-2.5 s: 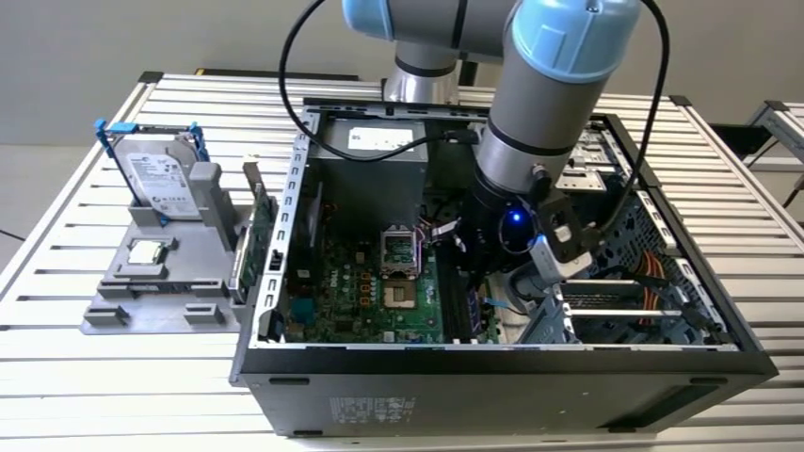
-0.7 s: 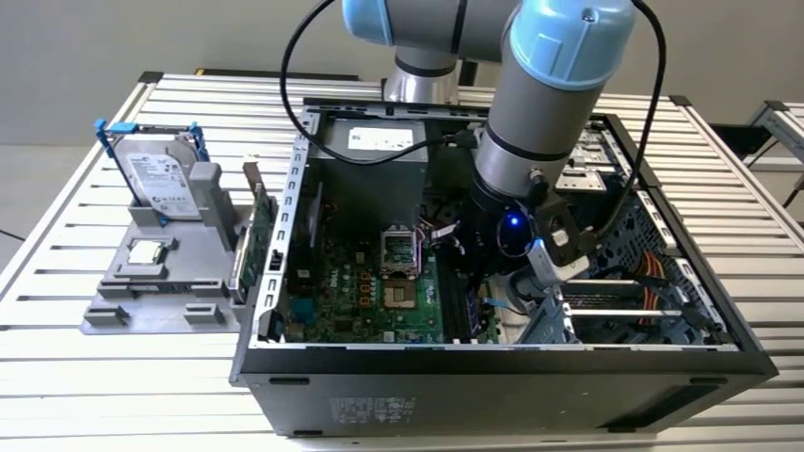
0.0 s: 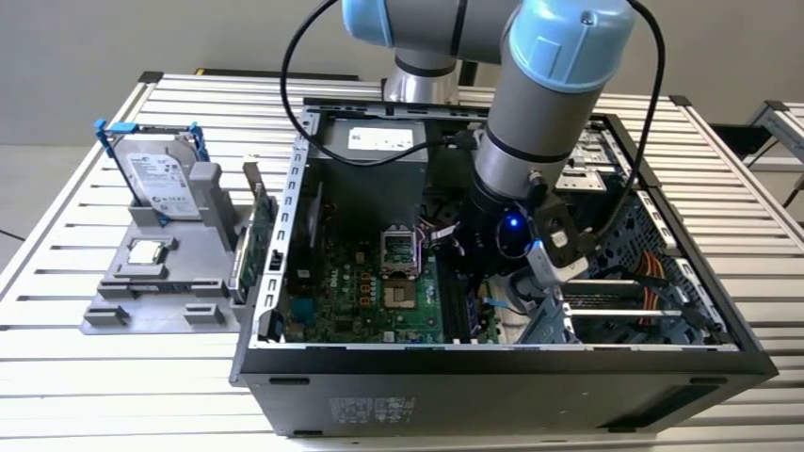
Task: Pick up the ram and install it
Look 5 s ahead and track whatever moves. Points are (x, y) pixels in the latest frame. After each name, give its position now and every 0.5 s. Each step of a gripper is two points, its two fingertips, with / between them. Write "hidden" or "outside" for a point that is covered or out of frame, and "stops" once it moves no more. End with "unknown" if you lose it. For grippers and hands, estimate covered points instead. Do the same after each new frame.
gripper: (470, 289)/(470, 289) (469, 289)/(469, 289) (469, 290)/(469, 290) (469, 291)/(469, 291) (469, 291)/(469, 291) (505, 287)/(437, 284) (506, 283)/(438, 280) (510, 275)/(440, 272) (473, 279)/(473, 279) stops

